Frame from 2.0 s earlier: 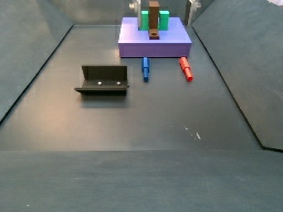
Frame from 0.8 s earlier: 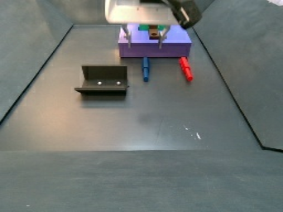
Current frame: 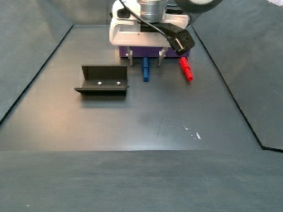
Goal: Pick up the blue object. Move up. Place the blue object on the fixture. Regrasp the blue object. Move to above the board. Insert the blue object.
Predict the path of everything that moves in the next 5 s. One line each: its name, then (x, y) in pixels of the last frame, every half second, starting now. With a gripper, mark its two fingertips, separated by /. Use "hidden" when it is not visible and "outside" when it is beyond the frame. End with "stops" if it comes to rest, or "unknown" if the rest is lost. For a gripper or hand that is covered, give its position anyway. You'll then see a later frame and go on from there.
blue peg: (145, 69) (145, 69) (145, 70) (144, 71) (142, 70) (141, 62) (137, 53) (119, 47) (104, 44) (94, 52) (98, 64)
gripper: (131, 63)/(156, 64) (131, 64)/(157, 65) (138, 63)/(149, 64) (135, 64)/(147, 65) (135, 64)/(147, 65) (133, 54)/(146, 55) (129, 48)/(142, 50) (111, 38)/(125, 40) (95, 32)/(109, 34) (86, 41)/(101, 44) (91, 52)/(105, 54)

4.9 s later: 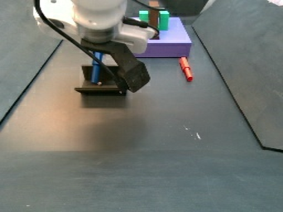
blue peg: (97, 63) (101, 66) stops
gripper: (89, 49)/(104, 52) (93, 52)/(108, 54) (95, 54)/(109, 56) (94, 56)/(109, 58) (82, 52)/(114, 56) (76, 53)/(109, 60) (79, 54)/(111, 61) (83, 52)/(115, 57) (79, 52)/(112, 55) (77, 52)/(112, 54) (84, 54)/(116, 58)

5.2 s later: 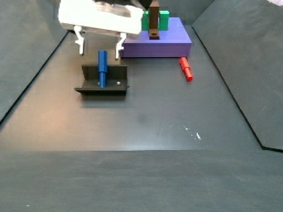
blue peg: (103, 68) (103, 68) (103, 68) (103, 68) (98, 68) (97, 67) (95, 66) hidden hidden hidden hidden
gripper: (82, 55)/(115, 59) (81, 58)/(113, 62) (81, 58)/(113, 62) (83, 59)/(114, 63) (91, 60)/(105, 61) (90, 59)/(105, 61) (88, 57)/(103, 59) (77, 23)/(94, 25) outside outside outside

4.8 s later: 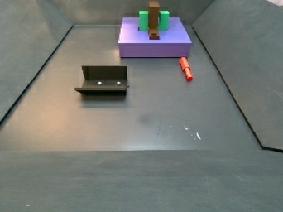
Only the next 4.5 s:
blue peg: hidden hidden hidden hidden hidden (152, 5) (152, 6) (153, 7) (152, 10) (152, 15)
gripper: outside outside outside outside outside outside outside outside (145, 2)/(155, 1) (145, 5)/(154, 5)

